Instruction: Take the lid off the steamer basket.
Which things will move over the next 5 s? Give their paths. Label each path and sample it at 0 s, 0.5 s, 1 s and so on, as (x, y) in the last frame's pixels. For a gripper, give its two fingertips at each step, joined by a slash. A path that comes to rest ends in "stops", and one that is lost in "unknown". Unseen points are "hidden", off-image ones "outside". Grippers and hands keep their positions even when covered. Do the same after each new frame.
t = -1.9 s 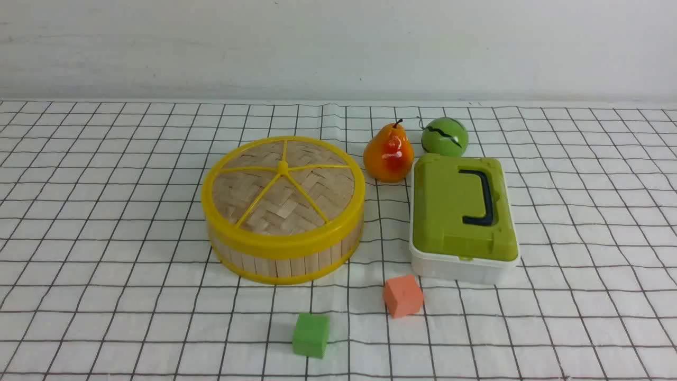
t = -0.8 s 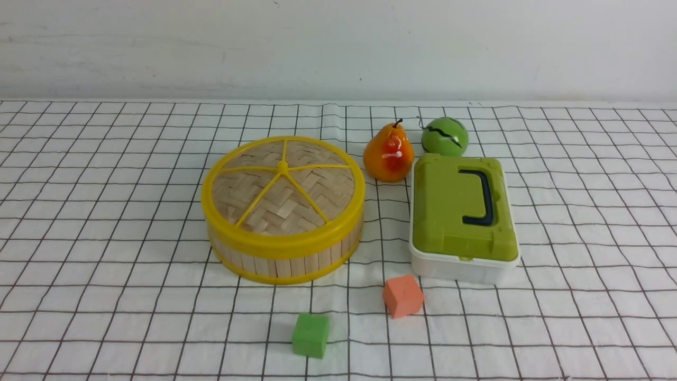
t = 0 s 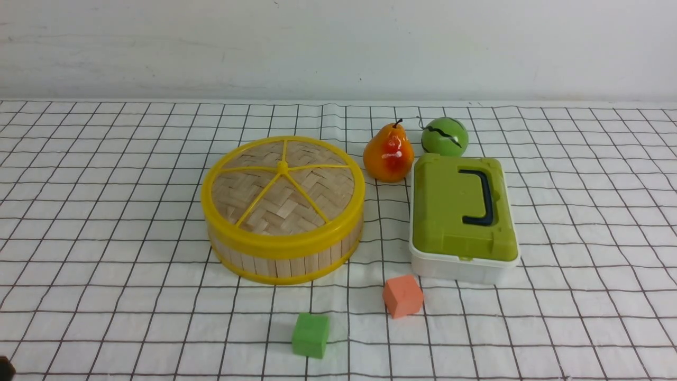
yellow-rimmed woven steamer lid: (282, 194) (282, 194) (282, 194) (282, 194) (282, 194) (282, 194) (282, 194) (282, 192) (235, 87) (78, 171) (121, 232)
robot's left gripper: outside/(2, 379) outside outside (149, 268)/(149, 268) (213, 155)/(213, 155) (272, 138)/(296, 139) (275, 151)/(296, 154) (280, 166)/(288, 167) (214, 40)/(225, 42) (63, 132)/(74, 130) (94, 196)/(115, 192)

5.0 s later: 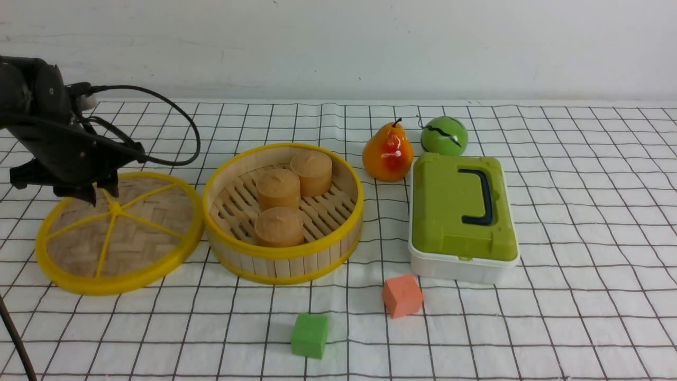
robot's left gripper: (94, 196)/(115, 192) (41, 21)/(41, 21) outside (45, 298)/(45, 298) outside outside outside outside stops

